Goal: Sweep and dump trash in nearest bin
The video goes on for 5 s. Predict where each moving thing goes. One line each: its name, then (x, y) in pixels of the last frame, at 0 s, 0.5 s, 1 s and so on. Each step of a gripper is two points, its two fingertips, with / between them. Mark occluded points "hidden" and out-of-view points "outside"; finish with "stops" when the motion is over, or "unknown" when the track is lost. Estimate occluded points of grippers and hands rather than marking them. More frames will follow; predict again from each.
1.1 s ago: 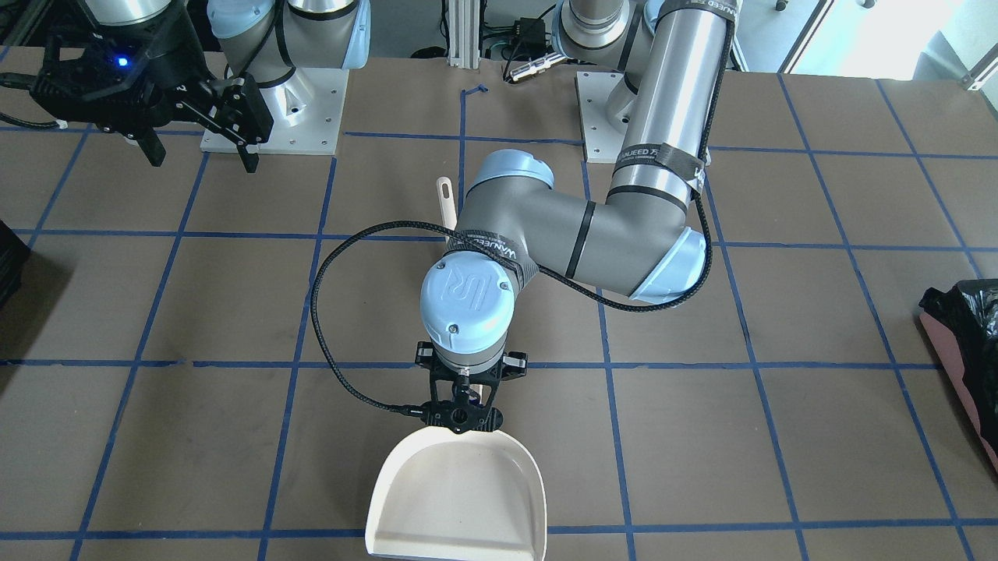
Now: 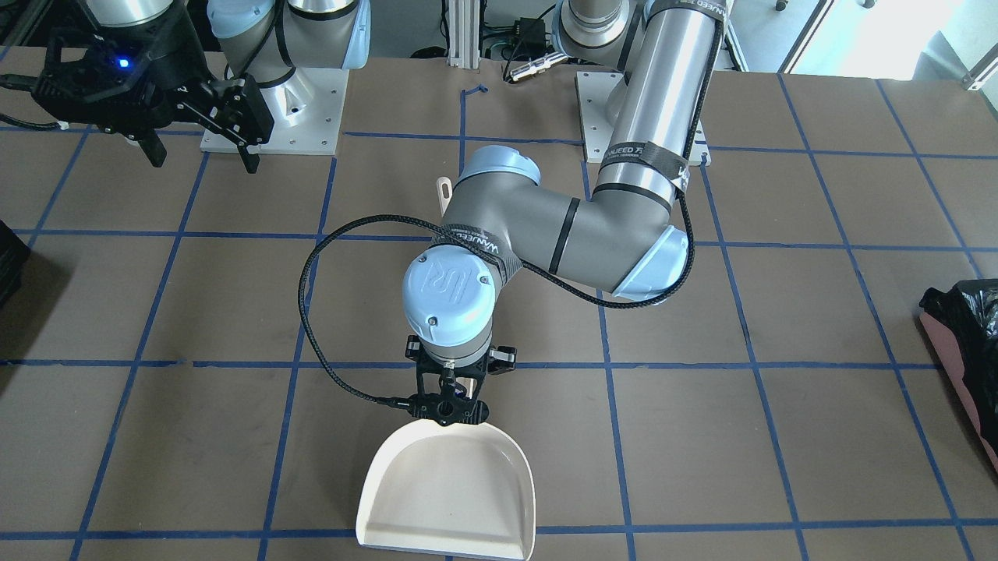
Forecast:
robot's left gripper: (475, 369)/(453, 366) (478, 369)/(449, 366) (491, 369)/(439, 363) (504, 365)/(439, 358) (552, 355)/(481, 351) (607, 304)/(532, 306) (630, 241)/(554, 244) (701, 194)/(620, 198) (772, 154)/(689, 155) (776, 145)/(696, 139) (767, 154)/(690, 145)

